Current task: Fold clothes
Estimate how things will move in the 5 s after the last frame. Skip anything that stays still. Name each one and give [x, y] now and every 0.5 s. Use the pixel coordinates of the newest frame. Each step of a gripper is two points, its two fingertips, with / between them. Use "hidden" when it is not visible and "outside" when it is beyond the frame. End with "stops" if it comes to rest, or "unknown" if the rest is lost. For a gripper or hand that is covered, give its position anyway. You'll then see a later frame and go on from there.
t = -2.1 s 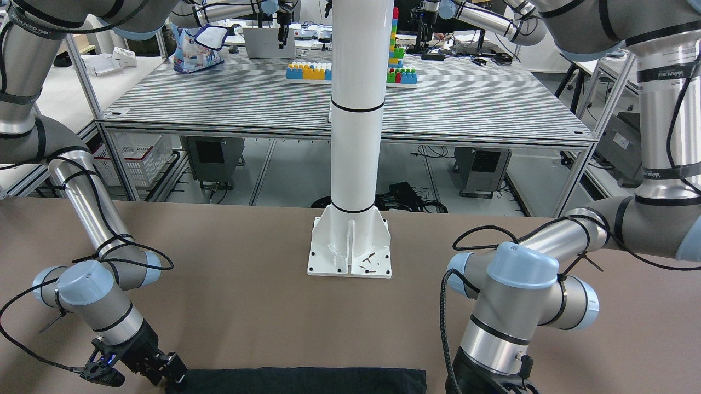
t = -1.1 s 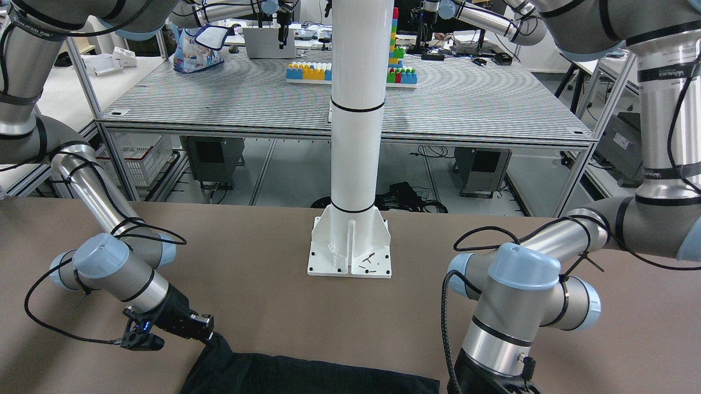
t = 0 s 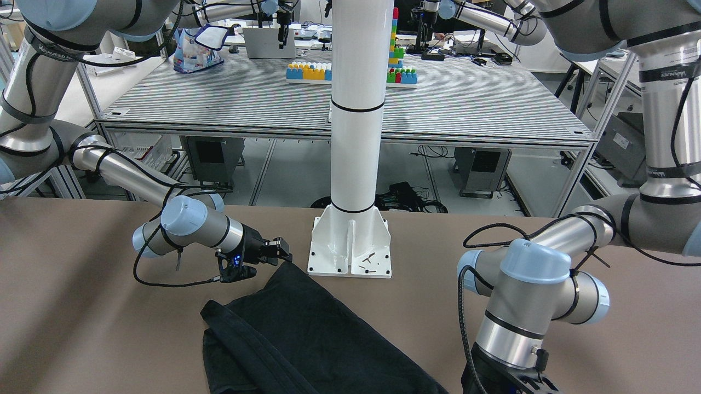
left gripper: [291, 258]/[289, 262] [279, 280]/[255, 292] [274, 291]/[248, 301] [270, 303]/[242, 311] [266, 313]/[237, 318] stops
right gripper: outside [426, 392]/[460, 393] [428, 391]/[462, 393] [431, 391]/[465, 393] [434, 391]/[468, 393] [439, 390]/[473, 393] [432, 383]/[466, 391] [428, 381]/[461, 391] [429, 384]/[451, 391] [433, 388]/[440, 392] [437, 392]/[441, 393]

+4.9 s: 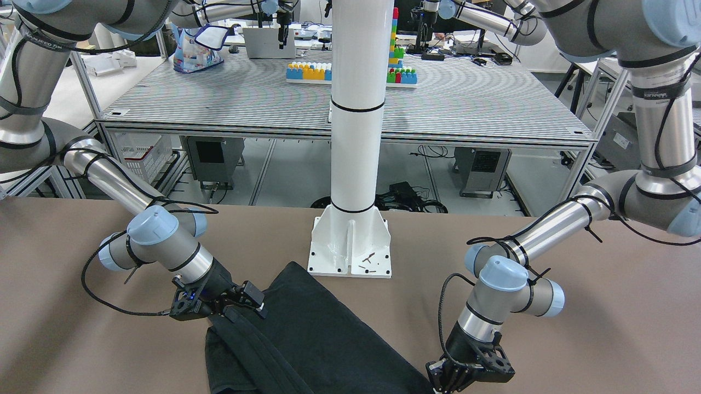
black garment: [308, 347] [313, 351] [319, 355] [325, 359] stops
left gripper: [264, 316]/[234, 321] [264, 318]/[234, 322] [263, 319]/[234, 324] [263, 321]/[233, 325] [266, 322]/[236, 327] [273, 322]/[242, 327] [286, 311]/[255, 319] [299, 301]/[268, 311] [307, 299]/[276, 310] [302, 303]/[279, 311] [293, 306]/[281, 310]

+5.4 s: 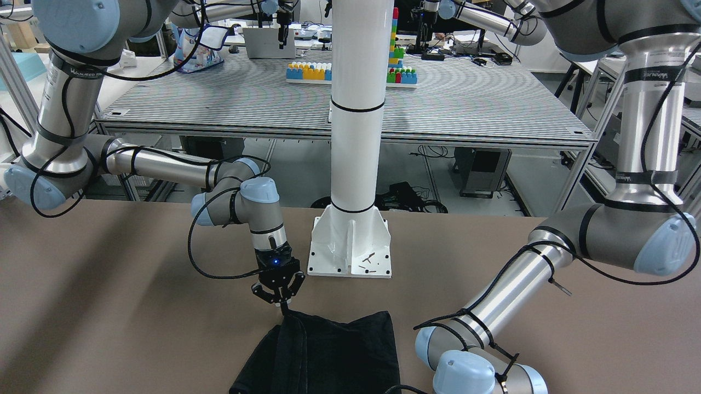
black garment: [325, 359] [319, 357] [310, 354] [302, 352] [298, 350] stops
left gripper: [286, 309]/[283, 310] [274, 304]/[271, 306] [258, 299]/[255, 300] [243, 293]/[239, 295] [236, 292]/[233, 294] [230, 291]/[227, 293] [227, 310]/[214, 311] [225, 335]/[197, 334] [225, 361]/[187, 362] [230, 384]/[185, 390] outside

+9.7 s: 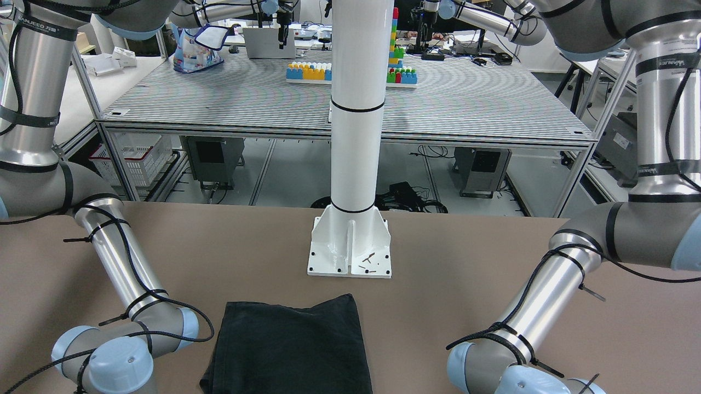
black garment: [291, 351] [291, 351] [291, 351] [291, 351] [291, 351] [291, 351] [291, 351] [295, 352] [300, 353] [306, 353] [309, 355]
left gripper: outside outside [216, 386]/[185, 387] [225, 366]/[193, 368] [233, 346]/[202, 349] [245, 332]/[219, 336] [257, 319]/[237, 324] [265, 313]/[249, 318] [267, 314]/[258, 318] [270, 315]/[267, 317] [277, 315]/[274, 317]

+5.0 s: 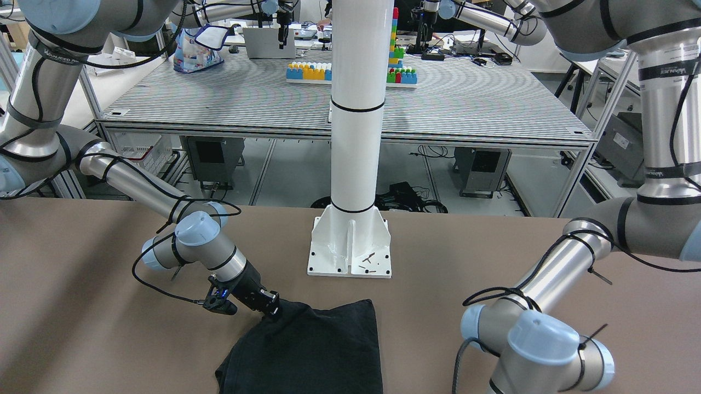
black garment: [309, 355] [312, 353] [314, 352] [315, 351] [315, 351] [315, 351] [320, 344] [326, 335] [325, 341] [323, 347] [322, 350]
left gripper: [277, 315]/[274, 317] [283, 313]/[280, 315] [289, 311]/[286, 313] [291, 310]/[287, 312] [289, 310]/[286, 312] [289, 310]/[286, 312] [295, 294]/[292, 297] [302, 275]/[298, 279] [296, 285]/[292, 288] [289, 294]/[285, 297] [286, 299]/[282, 302]
right gripper: outside outside [367, 302]/[393, 305] [366, 302]/[390, 306] [365, 303]/[385, 308] [368, 303]/[376, 307] [377, 284]/[380, 288] [386, 264]/[389, 267] [391, 286]/[395, 290] [397, 309]/[401, 314] [400, 322]/[404, 326]

